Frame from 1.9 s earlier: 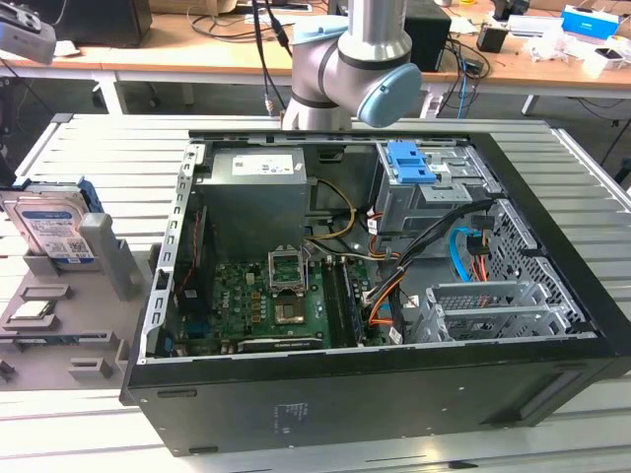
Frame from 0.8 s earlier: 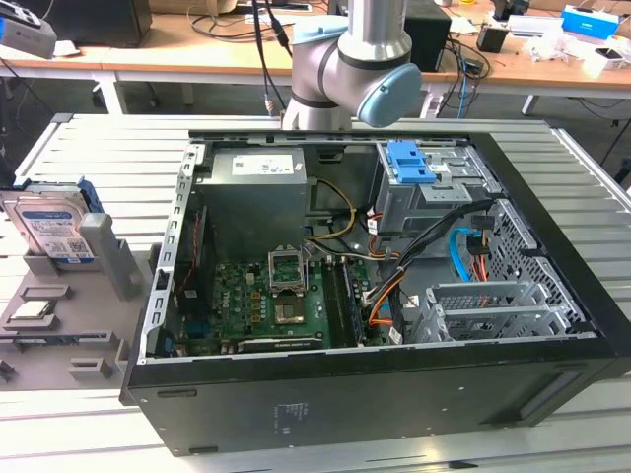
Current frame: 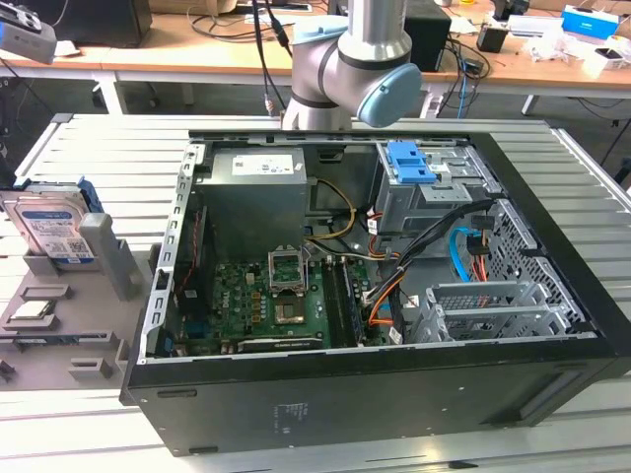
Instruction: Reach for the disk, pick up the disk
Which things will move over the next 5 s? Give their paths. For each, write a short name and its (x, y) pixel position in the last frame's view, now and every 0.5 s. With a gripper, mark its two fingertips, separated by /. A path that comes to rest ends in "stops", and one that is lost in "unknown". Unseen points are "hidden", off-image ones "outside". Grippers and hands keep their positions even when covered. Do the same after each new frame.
black two-finger gripper: (7, 187)/(10, 183) (2, 198)/(14, 176) (0, 204)/(17, 172) (0, 207)/(19, 169) (0, 207)/(19, 168) (0, 207)/(20, 168) (0, 208)/(20, 168) (0, 208)/(20, 169) (0, 208)/(21, 171) (0, 206)/(23, 172) (2, 208)/(24, 176)

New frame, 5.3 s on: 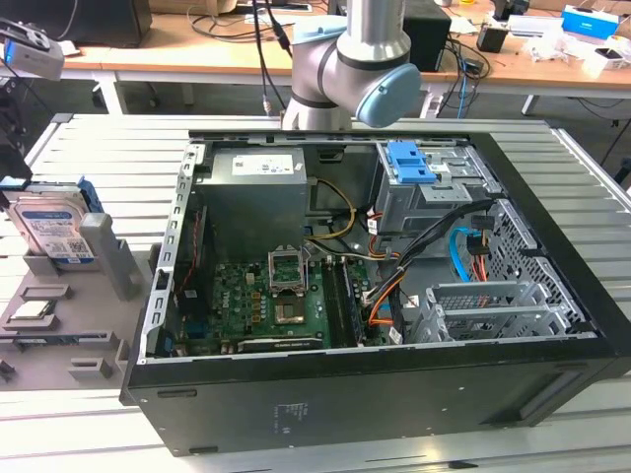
black two-finger gripper: (3, 209)/(25, 177) (5, 211)/(27, 181) (8, 210)/(30, 180) (12, 204)/(34, 175) (15, 206)/(35, 177) (17, 209)/(36, 180) (19, 213)/(36, 183) (21, 217)/(37, 186) (23, 220)/(38, 190) (25, 224)/(38, 194) (26, 226)/(38, 196)

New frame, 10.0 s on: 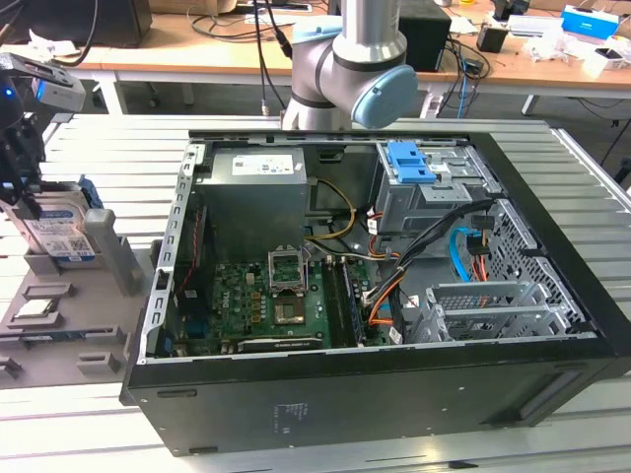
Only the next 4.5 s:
hard disk in blue caddy: (58, 221) (56, 217) (55, 213) (53, 210) (51, 205) (49, 202) (47, 198) (45, 193) (43, 189) (41, 185)
black two-finger gripper: (33, 219)/(38, 203) (30, 215)/(36, 199) (27, 210)/(33, 195) (25, 207)/(31, 191) (21, 202)/(27, 186) (19, 198)/(25, 182) (17, 194)/(23, 178) (15, 189)/(20, 173) (12, 184)/(18, 168) (9, 179)/(15, 163)

